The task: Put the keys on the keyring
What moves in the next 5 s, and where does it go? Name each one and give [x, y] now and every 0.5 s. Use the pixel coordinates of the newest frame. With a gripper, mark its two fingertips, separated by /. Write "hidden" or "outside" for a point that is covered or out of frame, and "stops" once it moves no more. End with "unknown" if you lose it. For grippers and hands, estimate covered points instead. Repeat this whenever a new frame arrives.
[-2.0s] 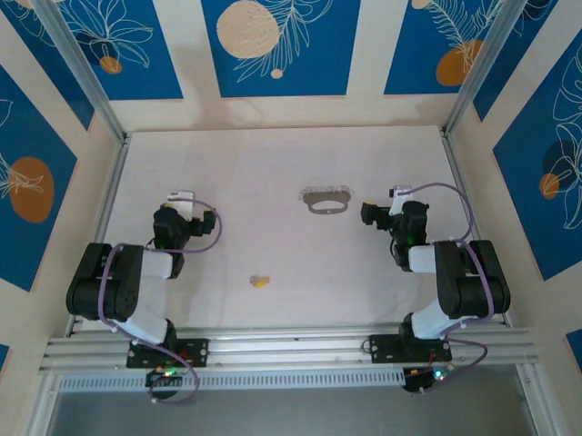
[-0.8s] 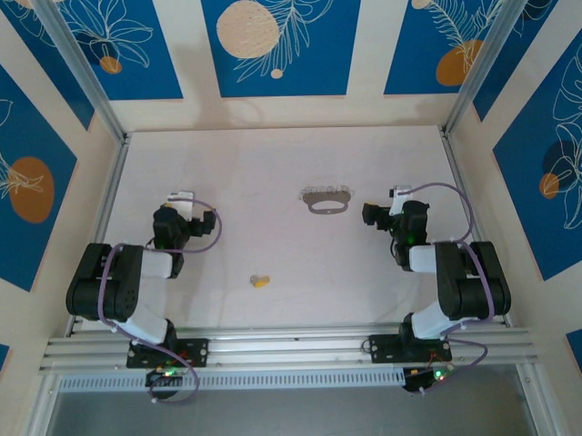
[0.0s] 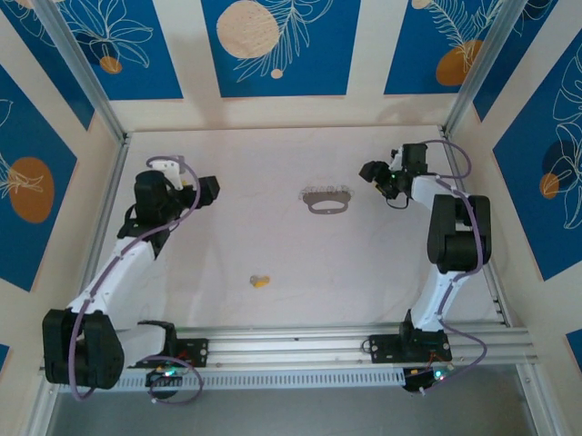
metal key holder with rings: [326, 199] [326, 199] [318, 203] [305, 208] [305, 208] [303, 208] [301, 208] [300, 208] [300, 208] [300, 207] [310, 209]
robot's left gripper: [187, 183]/[214, 179] [235, 188]/[261, 190] [247, 194]/[274, 196] [252, 193]/[279, 197] [252, 198]/[279, 201] [254, 199]/[281, 203] [254, 200]/[281, 203] [255, 200]/[282, 204] [256, 200]/[282, 205] [256, 200]/[283, 205] [250, 203]/[278, 207]
robot's right gripper: [361, 173]/[373, 184] [344, 172]/[356, 183] [336, 185]/[349, 193] [316, 208]/[330, 215] [324, 207]/[336, 211] [319, 216]/[329, 220] [313, 218]/[318, 220] [314, 219]/[321, 220] [315, 222]/[321, 223] [317, 222]/[318, 222] [318, 192]/[318, 192]

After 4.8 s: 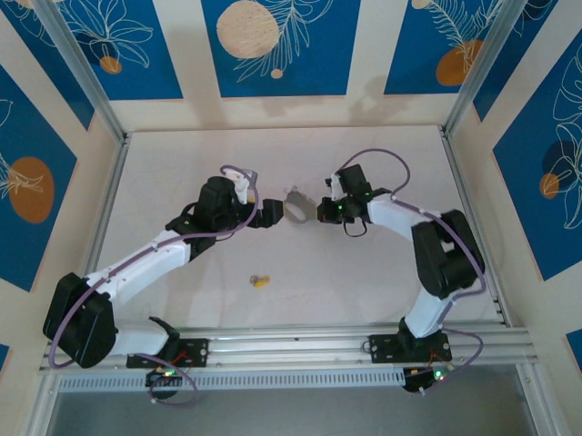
metal key holder with rings: [300, 206] [324, 213] [313, 216] [307, 215] [305, 212] [304, 207] [302, 205] [303, 206] [305, 203] [307, 206] [306, 210]
robot's left gripper: [254, 201]/[281, 205] [248, 194]/[272, 202] [268, 179]/[283, 189] [287, 177]/[294, 184] [294, 181]/[297, 185] [295, 178]/[298, 182] [296, 179]/[298, 183] [298, 178]/[300, 182] [301, 179]/[301, 179] [304, 185]/[304, 185] [306, 192]/[306, 192]
robot's right gripper: [319, 215]/[319, 215] [319, 176]/[320, 176] [312, 176]/[312, 176] [308, 184]/[308, 184] [309, 179]/[309, 179] [306, 177]/[306, 177] [304, 177]/[304, 177] [303, 178]/[303, 178] [304, 176]/[304, 174] [333, 169]/[335, 163] [321, 190]/[321, 182]

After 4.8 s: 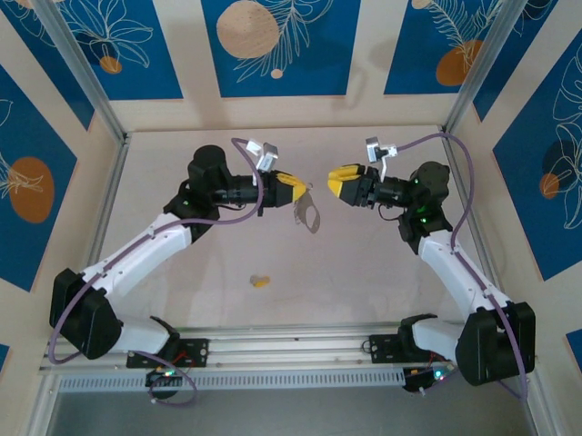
metal key holder with rings: [306, 209] [306, 211] [306, 214] [307, 213] [306, 207] [300, 203] [298, 204] [296, 205] [297, 205] [295, 202] [277, 201]
robot's left gripper: [305, 189]/[305, 189] [307, 194]/[307, 194] [307, 195]/[307, 195] [289, 182]/[294, 193] [290, 176]/[294, 187] [290, 173]/[294, 183] [293, 175]/[295, 181] [294, 177]/[296, 181] [296, 179]/[296, 181] [296, 179]/[296, 179] [265, 176]/[266, 176]
robot's right gripper: [328, 182]/[329, 174] [316, 193]/[315, 186] [311, 191]/[311, 191] [314, 187]/[314, 186] [309, 178]/[309, 178] [303, 177]/[303, 177] [303, 177]/[303, 176] [303, 177]/[303, 177] [302, 177]/[302, 176] [306, 175]/[307, 171] [311, 215]/[316, 214]

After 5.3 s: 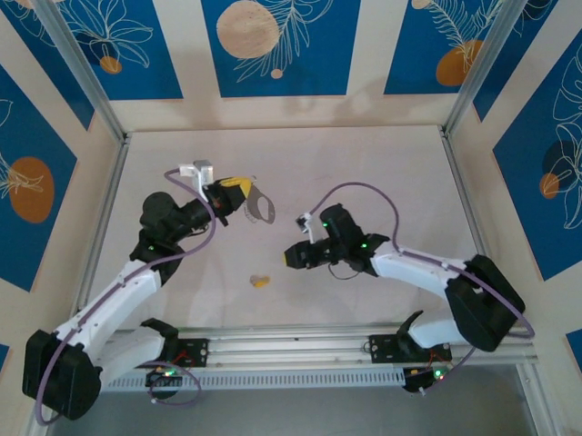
metal key holder with rings: [258, 203] [232, 204] [231, 207] [226, 203] [225, 203] [225, 206] [241, 208] [280, 212] [292, 212] [289, 209] [295, 213]
key with yellow head: [260, 282] [260, 282] hidden hidden hidden [272, 260] [287, 216] [294, 197] [300, 198] stops
robot's left gripper: [248, 181]/[248, 181] [228, 184]/[228, 184] [218, 184]/[218, 184] [214, 184]/[215, 184] [213, 183]/[213, 184] [216, 185]/[216, 185] [230, 184]/[230, 185] [273, 190]/[273, 190] [286, 191]/[286, 191] [290, 189]/[290, 189] [294, 191]/[294, 191]
robot's right gripper: [283, 258]/[290, 256] [258, 283]/[264, 278] [252, 283]/[257, 278] [247, 285]/[252, 280] [251, 283]/[251, 283] [268, 260]/[268, 259] [291, 202]/[292, 202] [299, 182]/[299, 182] [301, 187]/[301, 187] [301, 191]/[301, 190] [297, 192]/[298, 192]

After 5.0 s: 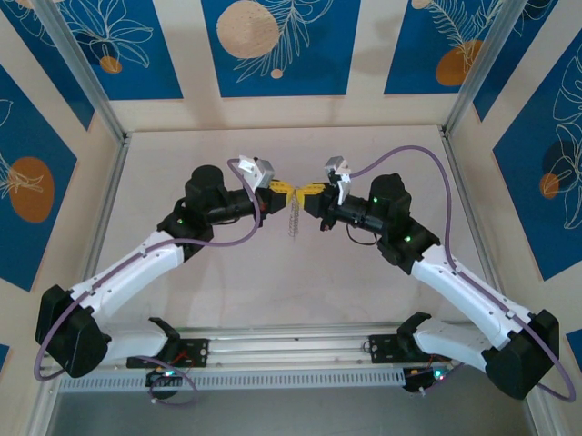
metal key holder with rings: [295, 213] [299, 213] [297, 209] [302, 212] [303, 212] [302, 212] [301, 213] [302, 211] [303, 208] [304, 205] [305, 202]
key with yellow head: [299, 198] [306, 195] [313, 197] [307, 196] [305, 195] [305, 194] [307, 192] [308, 192] [309, 192] [310, 189] [312, 183]
robot's left gripper: [294, 191]/[294, 191] [293, 189]/[293, 189] [293, 189]/[293, 189] [297, 192]/[297, 192] [300, 191]/[300, 191] [300, 192]/[300, 192] [301, 192]/[301, 192] [300, 189]/[300, 189] [300, 185]/[300, 185] [304, 180]/[304, 180] [304, 171]/[304, 171]
robot's right gripper: [298, 192]/[298, 192] [305, 187]/[306, 187] [311, 188]/[311, 188] [306, 191]/[306, 191] [305, 190]/[305, 189] [306, 187]/[307, 187] [309, 184]/[310, 183] [310, 185]/[310, 185] [322, 183]/[328, 178] [326, 174]/[331, 166] [318, 176]/[321, 167]

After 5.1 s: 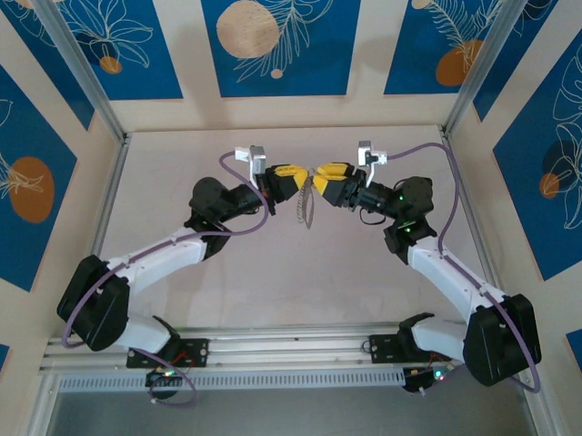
metal key holder with rings: [306, 201] [307, 196] [307, 198] [309, 193] [300, 203] [296, 204] [297, 208] [293, 206] [293, 203] [293, 199] [296, 193]
key with yellow head: [313, 181] [314, 186] [312, 189] [314, 191] [309, 192] [307, 193] [305, 194] [305, 194] [304, 192] [303, 186] [299, 179]
robot's left gripper: [304, 170]/[305, 171] [306, 172]/[306, 172] [306, 171]/[306, 172] [285, 150]/[293, 166] [288, 152]/[294, 170] [292, 166]/[295, 178] [294, 171]/[296, 178] [294, 174]/[296, 181] [299, 181]/[300, 181] [296, 174]/[296, 174] [294, 168]/[294, 168]
robot's right gripper: [315, 178]/[318, 169] [312, 176]/[312, 174] [312, 175]/[312, 174] [312, 169]/[313, 168] [304, 176]/[304, 176] [302, 181]/[302, 181] [299, 183]/[299, 183] [298, 183]/[298, 183] [304, 180]/[304, 173] [318, 188]/[320, 180] [305, 190]/[309, 181]

